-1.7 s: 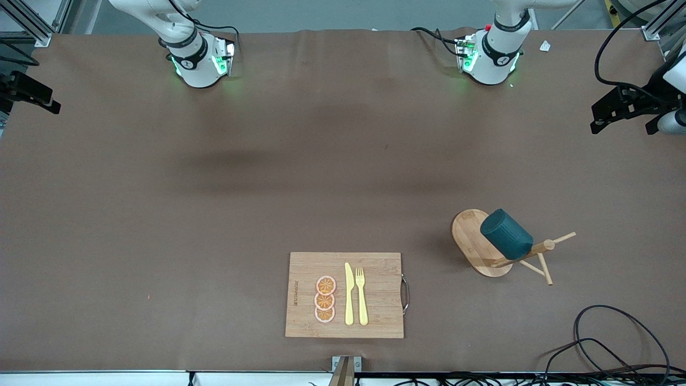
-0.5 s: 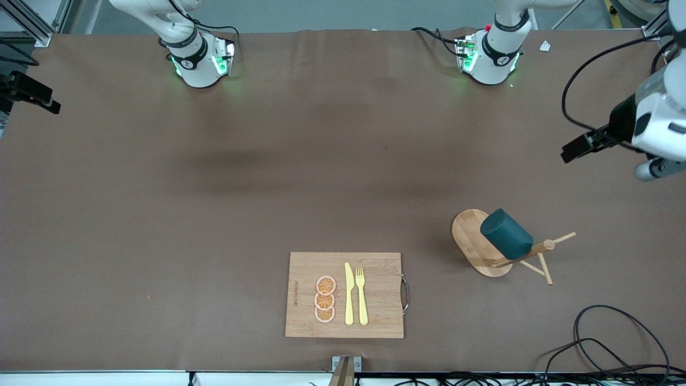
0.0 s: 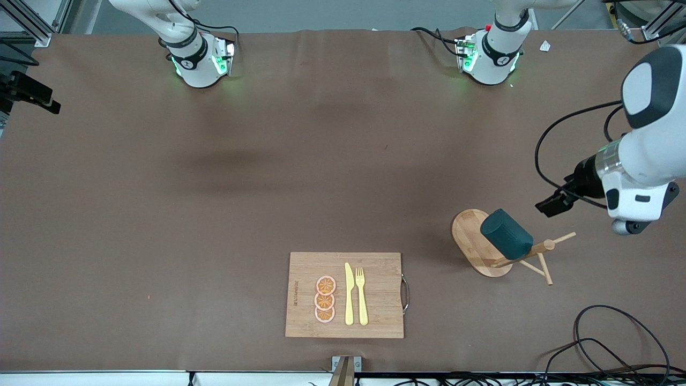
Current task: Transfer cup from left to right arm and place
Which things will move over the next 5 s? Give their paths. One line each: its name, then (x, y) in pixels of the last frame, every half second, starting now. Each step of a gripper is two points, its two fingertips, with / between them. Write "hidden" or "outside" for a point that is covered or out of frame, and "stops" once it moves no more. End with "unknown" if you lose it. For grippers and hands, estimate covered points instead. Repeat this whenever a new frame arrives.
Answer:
dark teal cup: (507, 234) (506, 234) (505, 234) (503, 235) (500, 234) (494, 225) (478, 206) (444, 189) (403, 181) (369, 177) (337, 174)
robot's left gripper: (540, 208)/(566, 183) (522, 236)/(541, 208) (511, 249)/(527, 221) (503, 256)/(517, 228) (502, 255)/(514, 231) (494, 245)/(505, 219) (489, 226)/(501, 200) (446, 207)/(460, 180) (402, 197)/(421, 174) (346, 184)/(371, 168) (301, 166)/(328, 157)

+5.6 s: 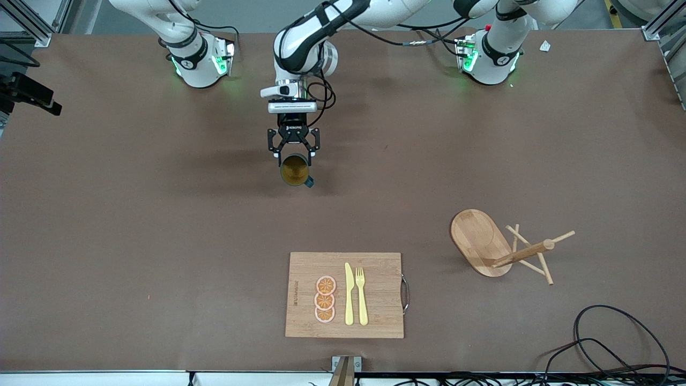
robot's left gripper: (282, 167)/(308, 166) (285, 169)/(309, 170) (286, 170)/(309, 172) (284, 166)/(308, 169) (284, 158)/(311, 158) (275, 144)/(305, 141) (290, 147)/(326, 140) (332, 169)/(370, 164) (363, 184)/(402, 182) (387, 188)/(426, 190) (438, 190)/(479, 196)
robot's right gripper: (15, 109)/(59, 111) (13, 110)/(57, 112) (13, 110)/(57, 113) (30, 126)/(72, 129) (36, 163)/(74, 168) (55, 159)/(87, 176) (131, 154)/(151, 184) (216, 147)/(221, 179) (275, 133)/(269, 164) (294, 140)/(287, 167) (298, 141)/(292, 167)

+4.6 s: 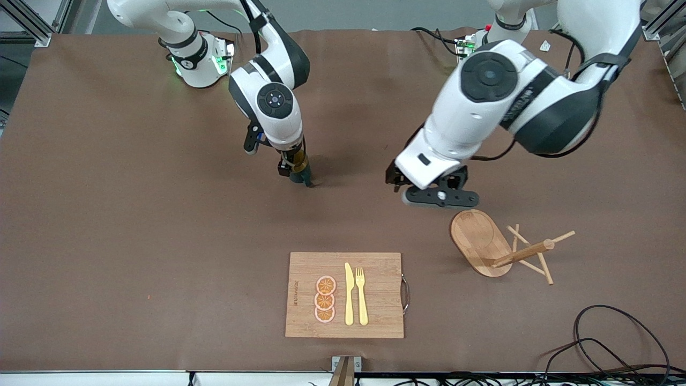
dark teal cup: (297, 167) (297, 167) (297, 168) (299, 169) (290, 172) (274, 177) (246, 180) (203, 183) (170, 188) (156, 194) (152, 196)
robot's left gripper: (396, 188)/(436, 191) (454, 190)/(496, 197) (510, 177)/(553, 189) (557, 166)/(602, 177) (584, 150)/(633, 155) (588, 129)/(636, 129) (582, 131)/(630, 131) (582, 134)/(631, 135) stops
robot's right gripper: (295, 142)/(288, 169) (300, 141)/(293, 166) (303, 141)/(296, 164) (301, 152)/(299, 157) (299, 155)/(299, 156) (267, 163)/(268, 164) (235, 176)/(237, 177) (185, 189)/(186, 188) (154, 198)/(155, 197) (147, 205)/(147, 203) (138, 208)/(138, 207)

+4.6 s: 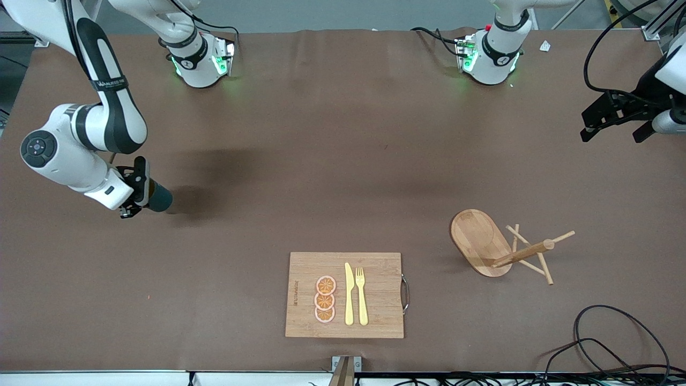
robot's right gripper: (144, 206)/(144, 204) (139, 208)/(139, 206) (144, 206)/(143, 203) (144, 213)/(140, 191) (127, 212)/(133, 182) (117, 206)/(139, 179) (86, 189)/(119, 171) (43, 173)/(83, 161) (27, 170)/(70, 167) (18, 156)/(63, 157) (28, 134)/(72, 139)

